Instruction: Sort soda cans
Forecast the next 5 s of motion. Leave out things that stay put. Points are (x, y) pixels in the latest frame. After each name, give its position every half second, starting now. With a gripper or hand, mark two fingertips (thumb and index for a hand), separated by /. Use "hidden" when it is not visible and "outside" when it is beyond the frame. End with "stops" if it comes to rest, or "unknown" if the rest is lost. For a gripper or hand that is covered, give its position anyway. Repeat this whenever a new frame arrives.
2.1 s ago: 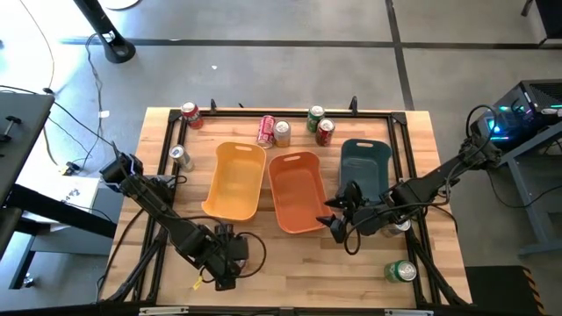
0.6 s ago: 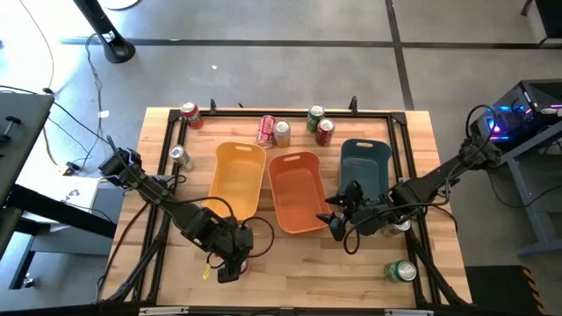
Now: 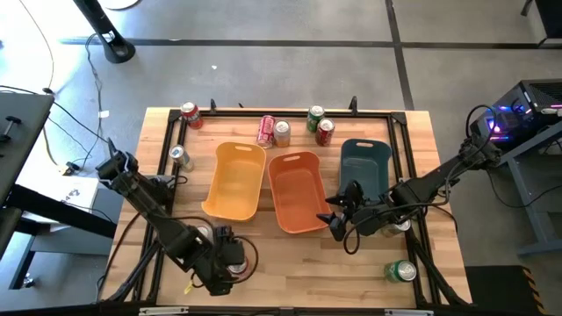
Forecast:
red soda can: (238, 262) (238, 262) (236, 256) (229, 214) (225, 153) (231, 150) stops
robot's left gripper: (238, 249)/(238, 277) (239, 247)/(240, 273) (239, 251)/(240, 269) (228, 183)/(232, 202) (232, 148)/(238, 164) (227, 146)/(234, 159) (227, 143)/(238, 153) (229, 134)/(242, 149) (202, 98)/(220, 108) (190, 93)/(209, 93) (184, 89)/(204, 88)
robot's right gripper: (317, 215)/(325, 201) (317, 215)/(325, 201) (318, 215)/(327, 201) (319, 214)/(328, 200) (315, 198)/(326, 188) (310, 179)/(322, 171) (308, 179)/(318, 166) (307, 169)/(318, 159) (302, 159)/(313, 152) (302, 165)/(313, 156) (303, 164)/(313, 153)

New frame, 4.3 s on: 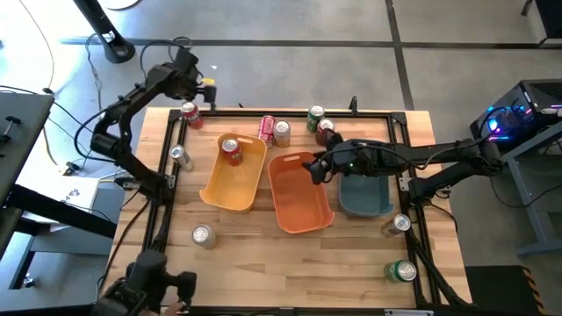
red soda can: (191, 116) (191, 116) (191, 116) (191, 116) (191, 116) (191, 116) (191, 116) (191, 116) (191, 116) (194, 116) (203, 119)
human hand: (155, 308)/(184, 302) (152, 306)/(182, 299) (149, 303)/(181, 296) (146, 300)/(181, 292) (149, 293)/(188, 282) (151, 289)/(192, 275) (148, 295)/(186, 282) (145, 296)/(185, 286) (148, 296)/(185, 286) (151, 297)/(194, 285) (155, 298)/(197, 288)
robot's left gripper: (191, 97)/(210, 99) (191, 92)/(210, 92) (183, 96)/(203, 95) (180, 103)/(199, 104) (180, 103)/(198, 103) (188, 97)/(205, 92) (181, 100)/(199, 97) (179, 104)/(197, 104) (178, 106)/(196, 107) (188, 109)/(205, 107) (193, 111)/(210, 110)
robot's right gripper: (301, 163)/(312, 155) (303, 166)/(313, 156) (304, 161)/(314, 149) (308, 170)/(317, 157) stops

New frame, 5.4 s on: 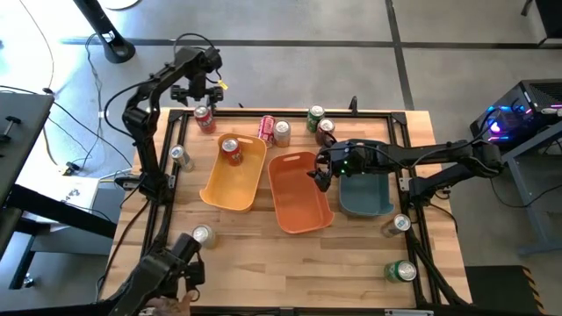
red soda can: (205, 120) (204, 122) (204, 122) (205, 123) (218, 114) (229, 125) (241, 149) (248, 154) stops
human hand: (151, 302)/(192, 293) (164, 311)/(196, 302) (168, 314)/(196, 306) (167, 314)/(193, 308) outside outside outside outside outside outside outside
robot's left gripper: (187, 107)/(206, 107) (193, 114)/(211, 116) (195, 121)/(213, 119) (197, 120)/(212, 120) (196, 94)/(211, 95) (220, 122)/(231, 132) (234, 139)/(241, 154) (244, 142)/(248, 157) (243, 138)/(249, 156) (244, 117)/(253, 135) (219, 156)/(227, 174)
robot's right gripper: (307, 173)/(315, 162) (307, 173)/(315, 162) (307, 172)/(316, 162) (307, 172)/(316, 162) (305, 171)/(314, 162) (301, 167)/(311, 160) stops

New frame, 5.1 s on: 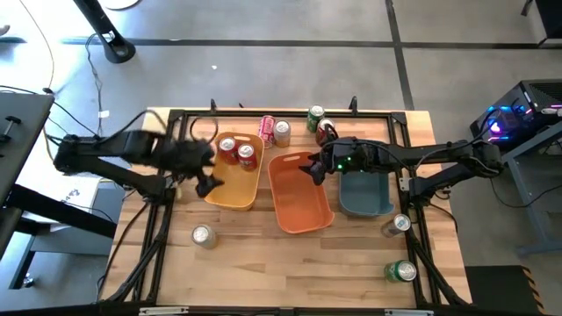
robot's left gripper: (215, 167)/(224, 183) (212, 183)/(219, 203) (201, 191)/(198, 214) (207, 201)/(206, 223) (216, 191)/(220, 210) (236, 171)/(241, 189) (241, 150)/(248, 168) (240, 149)/(248, 165) (239, 147)/(248, 163) stops
robot's right gripper: (298, 167)/(307, 158) (290, 163)/(293, 156) (291, 168)/(295, 164) (292, 181)/(294, 178) (292, 197)/(292, 191) (301, 181)/(300, 173) (303, 152)/(307, 145) (303, 154)/(307, 147) (303, 158)/(308, 151) (303, 161)/(310, 154) (304, 162)/(311, 155)

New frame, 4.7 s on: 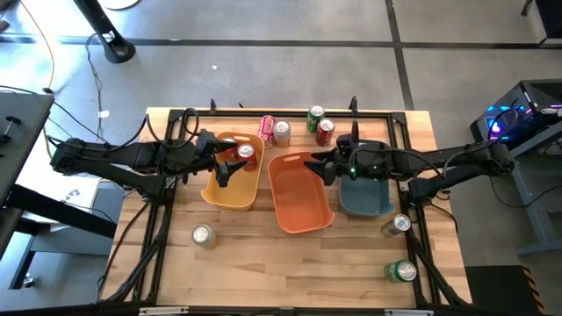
robot's right gripper: (304, 162)/(311, 155) (304, 162)/(311, 156) (303, 164)/(310, 157) (333, 273)/(338, 268) (388, 288)/(405, 284) (398, 278)/(417, 272) (395, 276)/(413, 269) (401, 274)/(420, 266) (393, 273)/(411, 265) (392, 276)/(410, 267) (389, 272)/(406, 263)

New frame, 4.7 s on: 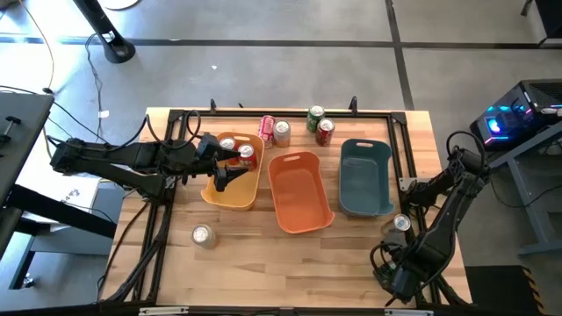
green soda can: hidden hidden hidden (389, 273) (388, 272) hidden hidden (365, 258) (351, 245) (344, 242) (337, 240)
robot's left gripper: (241, 154)/(248, 169) (241, 154)/(248, 169) (240, 155)/(247, 170) (240, 154)/(248, 168) (240, 154)/(248, 169) (240, 155)/(248, 169) (240, 155)/(247, 169) (239, 154)/(246, 169) (214, 122)/(222, 140) (206, 131)/(215, 148) (208, 135)/(216, 152)
robot's right gripper: (392, 275)/(409, 266) (389, 270)/(406, 261) (384, 275)/(402, 267) (388, 274)/(406, 266) (387, 270)/(405, 262) (386, 274)/(404, 266) (388, 273)/(402, 266) (365, 249)/(378, 242) (352, 228)/(356, 224) (348, 249)/(353, 245) (336, 241)/(351, 230)

